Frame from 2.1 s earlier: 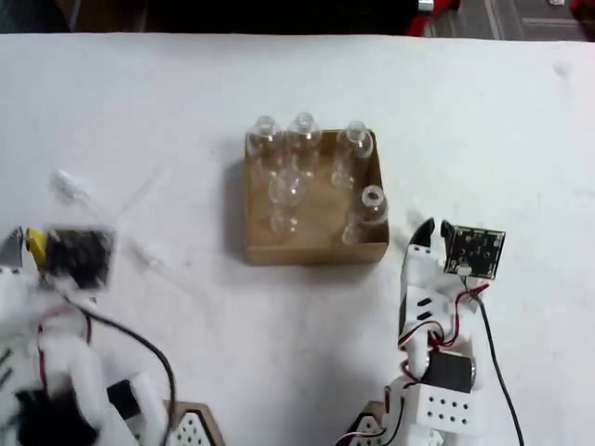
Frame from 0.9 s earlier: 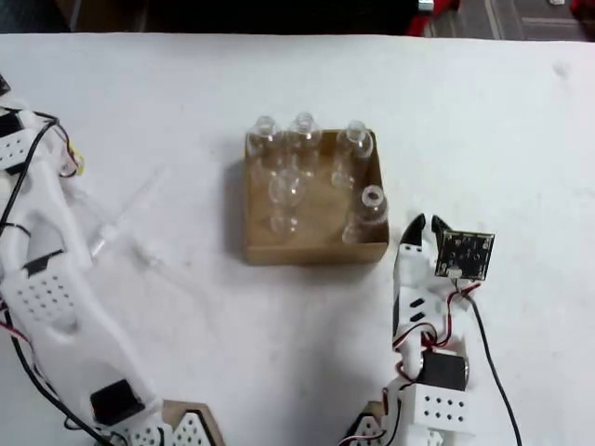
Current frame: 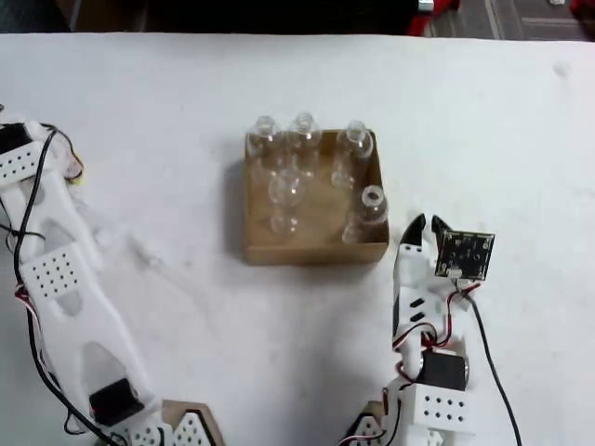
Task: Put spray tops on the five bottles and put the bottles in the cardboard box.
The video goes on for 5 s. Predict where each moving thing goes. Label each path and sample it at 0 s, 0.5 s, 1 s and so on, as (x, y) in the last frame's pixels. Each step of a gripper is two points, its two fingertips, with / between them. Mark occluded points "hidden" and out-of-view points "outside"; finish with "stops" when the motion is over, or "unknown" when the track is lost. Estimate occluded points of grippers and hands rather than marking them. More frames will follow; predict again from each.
white spray top with tube: (82, 206) (48, 141) (49, 70) (81, 49) (123, 56) (170, 57) (223, 48) (244, 41) (250, 39) (255, 53) (258, 74)
left gripper: (61, 190)/(79, 181) (42, 111)/(59, 102) (42, 31)/(61, 25) (71, 8)/(95, 5) (111, 12)/(143, 11) (157, 14)/(191, 13) (212, 12)/(240, 8) (232, 7)/(258, 0) (236, 4)/(263, 1) (242, 21)/(267, 17) (245, 46)/(269, 43)
right gripper: (423, 214)/(434, 215) (423, 214)/(434, 215) (423, 214)/(434, 215) (425, 213)/(436, 215) (429, 213)/(440, 215) (434, 212)/(445, 213) (441, 208)/(452, 210) stops

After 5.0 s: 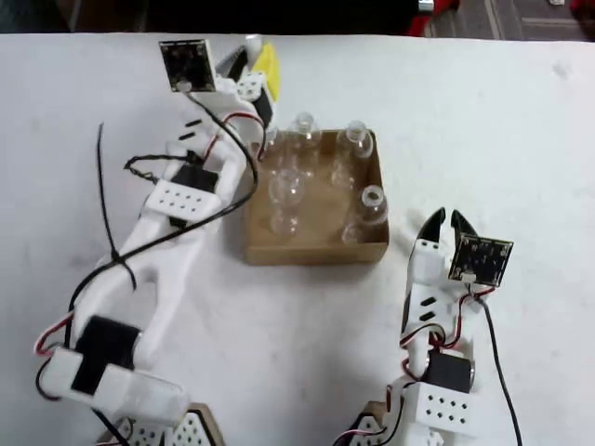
white spray top with tube: (258, 74) (259, 86) (260, 98) (263, 109) (265, 120) (268, 132) stops
left gripper: (245, 46)/(269, 43) (247, 60)/(270, 56) (249, 73)/(271, 70) (251, 80)/(277, 77) (253, 85)/(285, 83) (254, 91)/(292, 89) (230, 77)/(271, 72) (129, 100)/(171, 97) (74, 170)/(110, 158) (76, 248)/(100, 218) (84, 263)/(105, 230)

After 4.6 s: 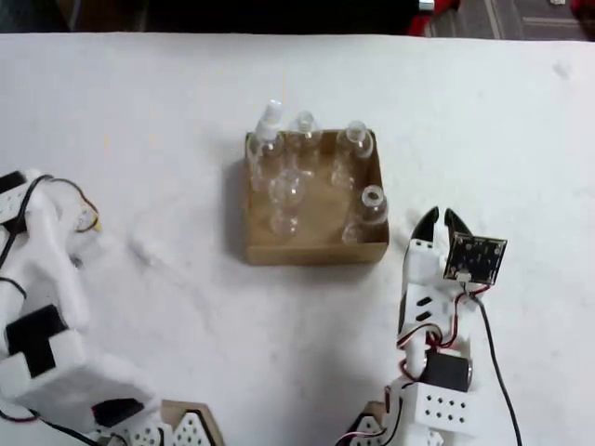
white spray top with tube: (117, 229) (121, 231) (121, 229) (101, 213) (82, 196) (117, 146) (205, 111) (252, 132) (264, 173) (276, 145) (289, 100)
white spray top with tube: (167, 269) (167, 269) (167, 269) hidden hidden hidden (153, 370) stops
left gripper: (76, 264)/(99, 230) (86, 263)/(107, 230) (91, 257)/(110, 225) (78, 229)/(95, 205) (64, 201)/(80, 185) (99, 106)/(121, 102) (176, 28)/(204, 27) (227, 44)/(255, 42) (254, 95)/(282, 95) (266, 77)/(291, 80) (273, 41)/(296, 46)

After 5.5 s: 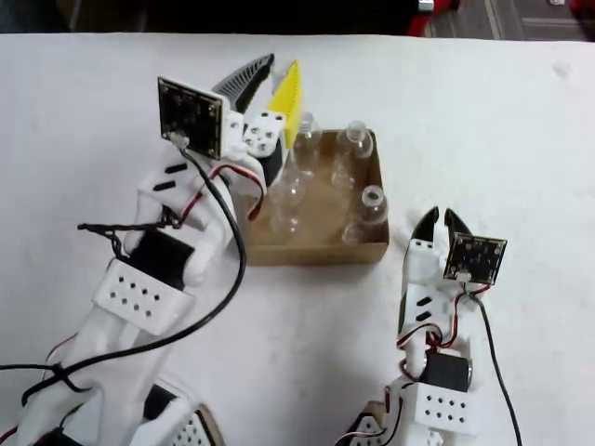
white spray top with tube: (287, 113) (281, 124) (289, 140) (291, 161) (289, 174) (288, 183) stops
left gripper: (273, 54)/(297, 60) (267, 66)/(291, 72) (280, 83)/(302, 90) (283, 112)/(305, 118) (283, 130)/(306, 137) (258, 123)/(287, 128) (142, 154)/(177, 149) (52, 229)/(85, 222) (35, 282)/(65, 282) (28, 317)/(56, 320) (11, 342)/(33, 338)
right gripper: (437, 206)/(448, 208) (437, 206)/(448, 208) (437, 206)/(448, 208) (437, 206)/(448, 208) (437, 206)/(448, 208) (437, 206)/(448, 208) (437, 208)/(449, 210) (357, 233)/(368, 230) (247, 257)/(255, 248) (164, 277)/(170, 265) (129, 315)/(135, 302)

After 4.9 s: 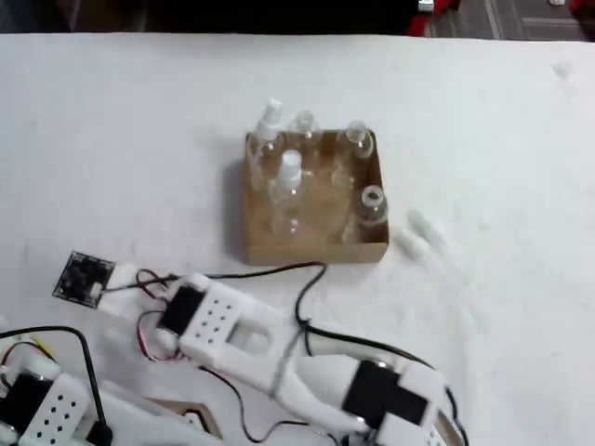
white spray top with tube: (153, 370) (150, 370) (147, 370) (145, 368) stops
left gripper: (11, 342)/(33, 337) (10, 343)/(32, 339) (9, 344)/(31, 340) (26, 338)/(49, 338) (47, 331)/(71, 335) (60, 341)/(84, 346) (71, 351)/(94, 358) (78, 351)/(99, 362) (86, 348)/(106, 360) (94, 344)/(114, 358) (102, 340)/(121, 355)
right gripper: (132, 312)/(138, 299) (118, 326)/(123, 311) (103, 339)/(109, 323) (123, 297)/(130, 281) (151, 240)/(160, 227) (156, 228)/(166, 215) (158, 225)/(168, 212) (167, 216)/(178, 203) (170, 212)/(182, 200) stops

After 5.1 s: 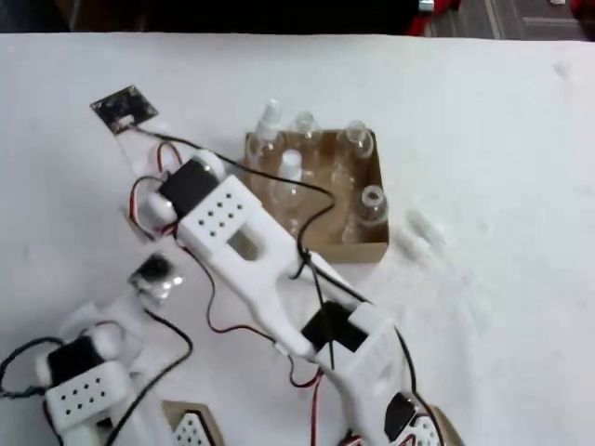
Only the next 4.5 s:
white spray top with tube: (141, 366) (141, 366) (141, 366) (141, 366) (141, 366) (141, 366) (141, 366) (141, 366) (140, 361) (133, 335)
left gripper: (104, 339)/(123, 355) (102, 351)/(113, 370) (103, 355)/(110, 376) (110, 348)/(117, 370) (0, 321)/(17, 308) outside outside outside outside outside
right gripper: (174, 209)/(185, 197) (193, 193)/(205, 182) (205, 184)/(218, 174) (205, 184)/(218, 174) (232, 169)/(245, 161) (198, 268)/(208, 254) (176, 345)/(184, 326) (154, 362)/(159, 344) (143, 355)/(147, 342) (172, 304)/(178, 294)

